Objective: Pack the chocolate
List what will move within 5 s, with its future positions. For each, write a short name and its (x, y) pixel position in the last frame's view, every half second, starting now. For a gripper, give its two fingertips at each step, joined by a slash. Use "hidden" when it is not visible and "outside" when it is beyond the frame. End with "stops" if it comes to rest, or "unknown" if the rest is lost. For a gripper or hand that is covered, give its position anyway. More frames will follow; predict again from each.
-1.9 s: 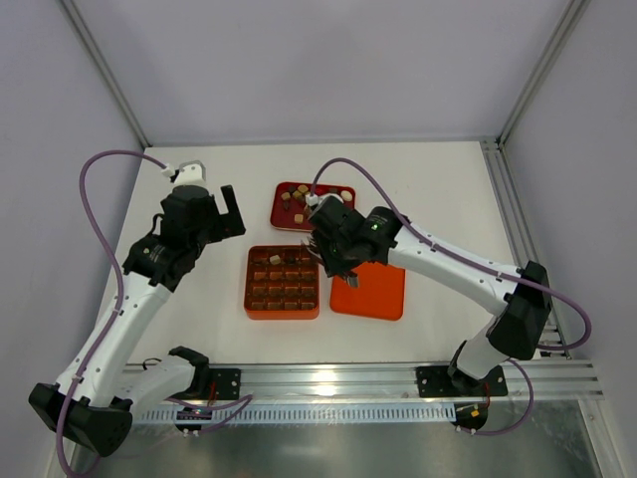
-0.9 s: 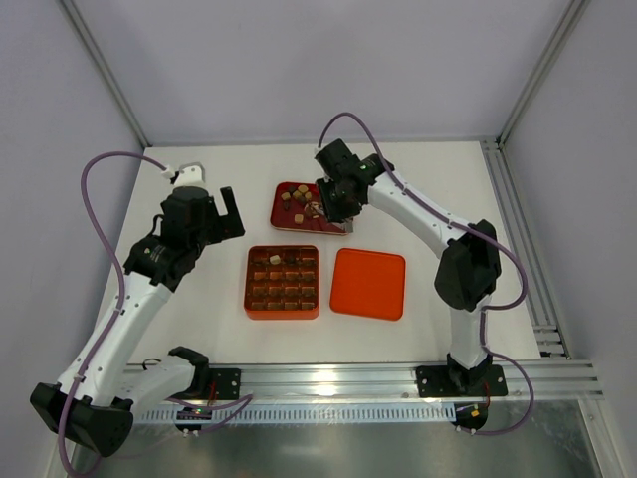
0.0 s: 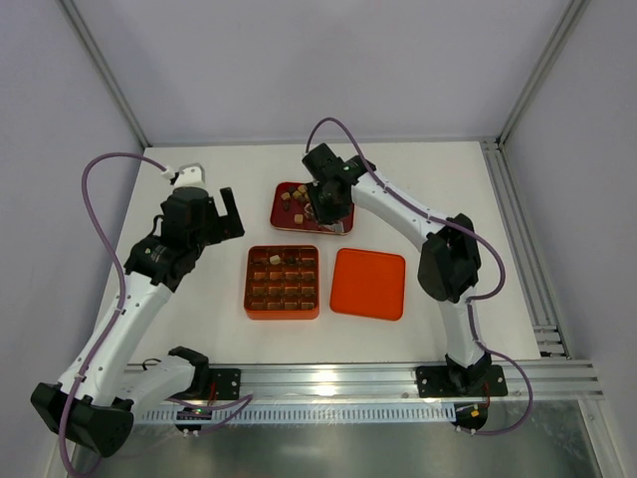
metal tongs: (325, 216) (326, 215) (326, 212) (312, 231) (286, 271) (282, 278) (286, 271) (317, 227) (317, 221) (317, 214) (317, 213)
dark chocolate piece: hidden hidden (312, 204) (289, 216) (257, 255) (255, 266) (259, 276) stops
robot's right gripper: (320, 225)/(331, 222) (323, 224)/(331, 221) (324, 218)/(332, 216) (314, 236)/(322, 232) (288, 277)/(295, 272) (283, 286)/(292, 280) (282, 285)/(294, 276) (317, 229)/(330, 225) (311, 221)/(323, 217) stops

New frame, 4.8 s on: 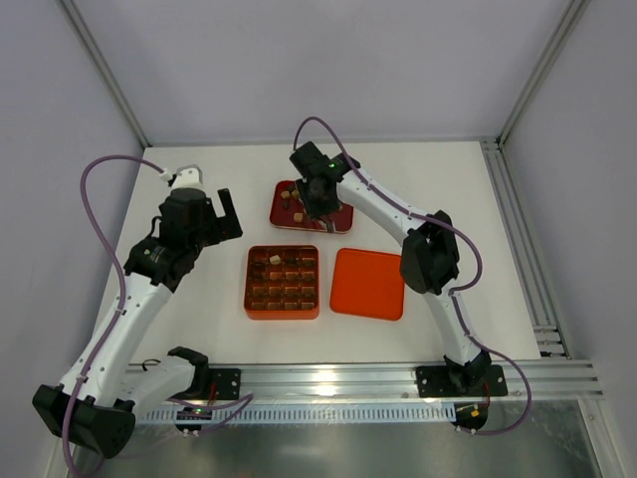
metal tongs: (317, 213) (318, 212) (320, 211) (323, 220) (316, 247) (311, 262) (306, 276) (307, 274) (320, 242) (340, 221) (347, 216)
brown chocolate piece: (303, 201) (303, 200) (304, 199) (304, 206) (289, 230) (283, 249) (278, 266) (276, 276) stops
robot's right gripper: (313, 219)/(323, 215) (313, 217)/(321, 214) (316, 217)/(323, 215) (326, 218)/(333, 215) (318, 251)/(325, 247) (306, 282)/(313, 278) (302, 290)/(309, 285) (300, 291)/(311, 284) (315, 250)/(327, 245) (338, 227)/(350, 223) (347, 221)/(359, 218)

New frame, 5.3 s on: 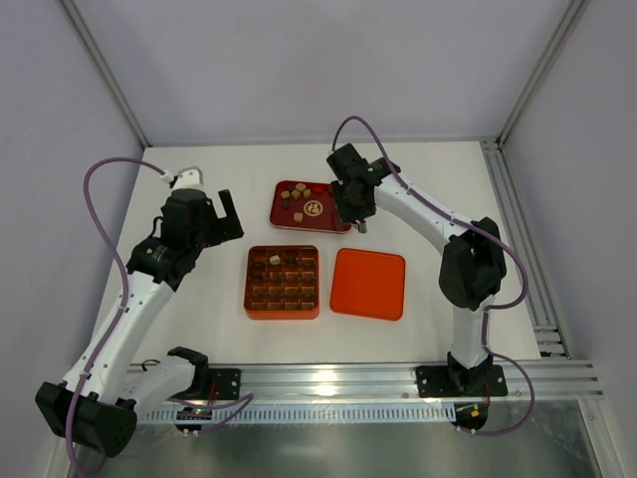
metal tongs: (350, 214) (350, 216) (349, 215) (348, 207) (345, 201) (346, 204) stops
robot's right gripper: (347, 221)/(359, 218) (348, 222)/(358, 219) (347, 220)/(356, 218) (345, 218)/(355, 215) (342, 208)/(352, 205) (344, 211)/(354, 208) stops

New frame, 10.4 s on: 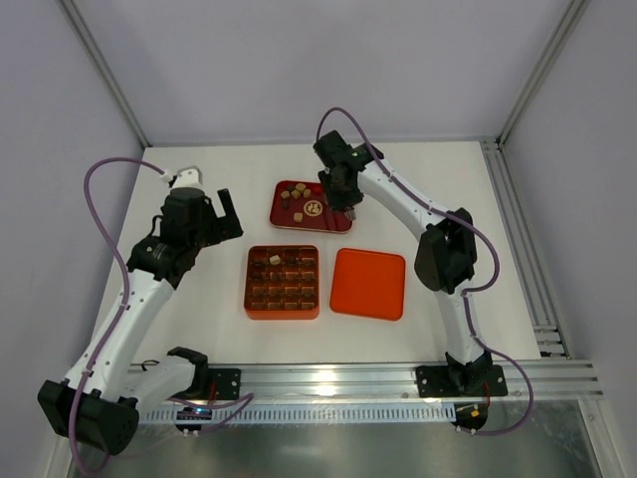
metal tongs: (340, 203) (342, 207) (342, 204) (342, 201) (339, 216) (328, 248) (319, 273) (317, 277) stops
tan chocolate piece: hidden hidden hidden (329, 192) (321, 202) (304, 232) (294, 258) (292, 263) (292, 267) (292, 271) (292, 274)
robot's right gripper: (336, 211)/(347, 208) (338, 213)/(346, 210) (339, 212)/(345, 209) (339, 205)/(345, 203) (341, 215)/(347, 212) (321, 256)/(328, 253) (314, 278)/(320, 274) (314, 282)/(320, 278) stops

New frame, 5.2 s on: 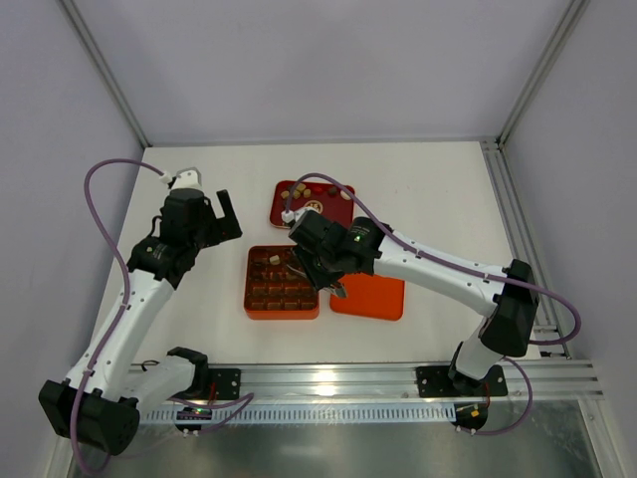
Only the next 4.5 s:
metal tongs: (316, 277) (317, 272) (327, 259) (382, 203) (406, 192) (414, 197) (414, 201) stops
robot's left gripper: (199, 231)/(236, 221) (199, 231)/(236, 221) (199, 231)/(236, 221) (201, 231)/(237, 221) (202, 232)/(238, 222) (204, 233)/(240, 223) (205, 233)/(241, 224) (205, 232)/(241, 223) (208, 232)/(244, 223) (215, 233)/(250, 225)
robot's right gripper: (312, 283)/(323, 277) (312, 280)/(324, 272) (319, 267)/(332, 259) (380, 203)/(395, 203) (403, 200)/(417, 203) (410, 206)/(425, 210) (406, 207)/(430, 212) (405, 204)/(432, 210) (397, 251)/(418, 255) (398, 278)/(408, 280)

